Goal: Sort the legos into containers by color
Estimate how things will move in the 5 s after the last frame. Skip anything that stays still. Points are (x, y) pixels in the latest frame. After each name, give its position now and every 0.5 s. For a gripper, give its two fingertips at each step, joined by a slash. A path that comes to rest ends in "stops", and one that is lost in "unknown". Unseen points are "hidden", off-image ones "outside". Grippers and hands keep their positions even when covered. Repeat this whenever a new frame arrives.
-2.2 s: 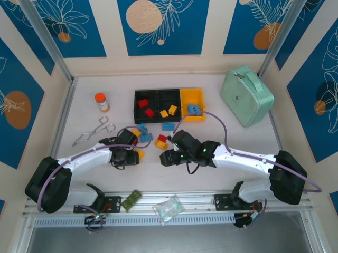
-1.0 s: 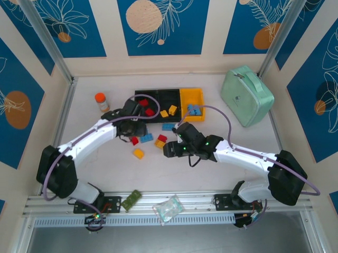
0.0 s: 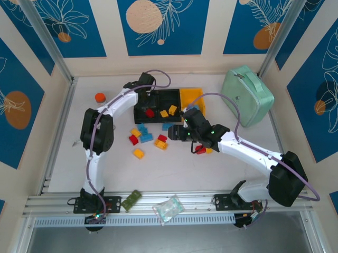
red lego brick: (134, 140) (134, 140) (134, 140) (134, 140) (134, 140) (133, 140) (131, 139) hidden hidden hidden (143, 113)
robot's left gripper: (144, 106)/(152, 106) (143, 105)/(154, 104) (132, 118)/(143, 117) (126, 138)/(138, 133) (128, 140)/(139, 136) (129, 141)/(134, 140) (127, 138)/(132, 136) (136, 116)/(141, 115) (142, 106)/(147, 105) (138, 108)/(147, 108) (137, 108)/(147, 108)
robot's right gripper: (171, 132)/(182, 132) (172, 133)/(182, 133) (170, 137)/(181, 136) (163, 142)/(175, 140) (163, 143)/(175, 141) (165, 144)/(177, 142) (166, 143)/(177, 142) (167, 142)/(178, 140) (168, 142)/(179, 141) (168, 141)/(180, 140) (172, 140)/(184, 139)

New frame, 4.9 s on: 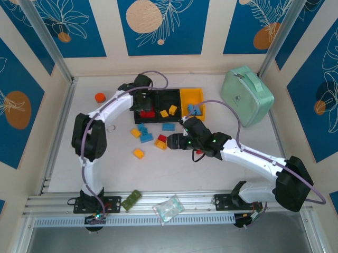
red lego brick: (200, 150) (200, 150) (200, 150) (198, 151) (195, 154) (185, 149) (175, 138) hidden hidden hidden hidden
robot's left gripper: (137, 108)/(147, 108) (139, 124)/(149, 124) (141, 145)/(151, 145) (141, 147)/(151, 146) (141, 149)/(151, 148) (141, 150)/(151, 149) (133, 152)/(143, 150) (128, 158)/(138, 155) stops
robot's right gripper: (170, 141)/(182, 140) (187, 139)/(199, 140) (196, 144)/(209, 145) (192, 142)/(205, 142) (186, 152)/(198, 150) (186, 153)/(193, 151) (161, 125)/(168, 124) (149, 106)/(155, 105) (147, 102)/(155, 101) (150, 106)/(160, 104) (163, 120)/(174, 118)

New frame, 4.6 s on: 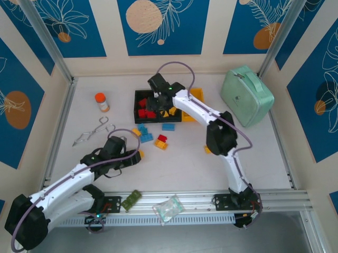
yellow lego brick: (138, 153) (138, 153) (138, 153) (139, 154) (142, 147) (151, 132) (164, 115) (171, 106) (168, 104) (166, 102) (164, 100)
robot's left gripper: (128, 160)/(138, 157) (129, 159)/(140, 154) (132, 154)/(144, 148) (136, 154)/(141, 151) (136, 147)/(141, 145) (148, 129)/(153, 128) (163, 111)/(168, 110) (166, 103)/(171, 102) (160, 100)/(169, 99) (159, 104)/(169, 103) (155, 120)/(165, 119)
robot's right gripper: (151, 108)/(162, 106) (167, 126)/(177, 125) (176, 139)/(187, 139) (178, 141)/(188, 141) (178, 142)/(189, 142) (182, 146)/(192, 147) (187, 146)/(197, 147) (190, 145)/(201, 147) (191, 145)/(201, 147) (196, 144)/(207, 147) (204, 142)/(217, 146)

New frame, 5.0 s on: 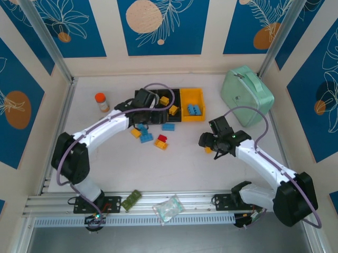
yellow lego brick: (209, 149) (208, 149) (203, 148) (189, 131) (174, 114) (167, 109) (165, 108) stops
robot's left gripper: (155, 119)/(165, 118) (152, 142)/(162, 140) (153, 145)/(162, 142) (145, 149)/(154, 146) (137, 154)/(147, 150) (134, 156)/(143, 153) (132, 157)/(142, 153) (130, 149)/(141, 145) (136, 140)/(151, 137) (139, 139)/(154, 136) (140, 140)/(151, 138)
robot's right gripper: (204, 142)/(217, 146) (204, 145)/(216, 148) (200, 147)/(206, 148) (188, 127)/(193, 127) (171, 110)/(177, 110) (165, 104)/(172, 104) (166, 108)/(175, 108) (174, 122)/(184, 122) (182, 137)/(193, 137) (183, 142)/(194, 142) (184, 142)/(195, 143)

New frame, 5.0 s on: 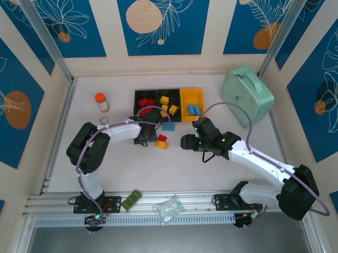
robot's left gripper: (141, 140)/(151, 138) (144, 131)/(155, 130) (168, 113)/(179, 114) (185, 105)/(195, 106) (188, 106)/(200, 107) (187, 109)/(199, 111) (165, 123)/(178, 125) (138, 145)/(151, 145) (137, 147)/(150, 146) (136, 149)/(149, 148) (140, 149)/(153, 148)
robot's right gripper: (184, 142)/(195, 143) (184, 142)/(195, 142) (198, 142)/(208, 145) (204, 144)/(214, 148) (205, 144)/(215, 149) (204, 145)/(214, 149) (191, 144)/(204, 147) (169, 133)/(185, 133) (162, 127)/(177, 127) (165, 128)/(176, 128) (177, 123)/(189, 124)

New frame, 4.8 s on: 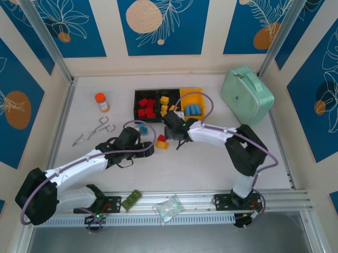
robot's left gripper: (138, 149)/(151, 148) (144, 146)/(156, 144) (143, 148)/(156, 146) (143, 149)/(155, 147) (143, 148)/(155, 147) (150, 142)/(164, 144) (154, 143)/(169, 148) (157, 144)/(168, 148) (158, 136)/(168, 141) (168, 112)/(177, 119) (166, 100)/(174, 106)
robot's right gripper: (171, 132)/(183, 132) (186, 109)/(197, 113) (187, 97)/(196, 104) (186, 98)/(196, 107) (186, 112)/(198, 120) (192, 134)/(204, 139) (194, 145)/(206, 150) (194, 146)/(206, 152) (193, 146)/(205, 152) (193, 149)/(205, 155) (195, 151)/(206, 156)

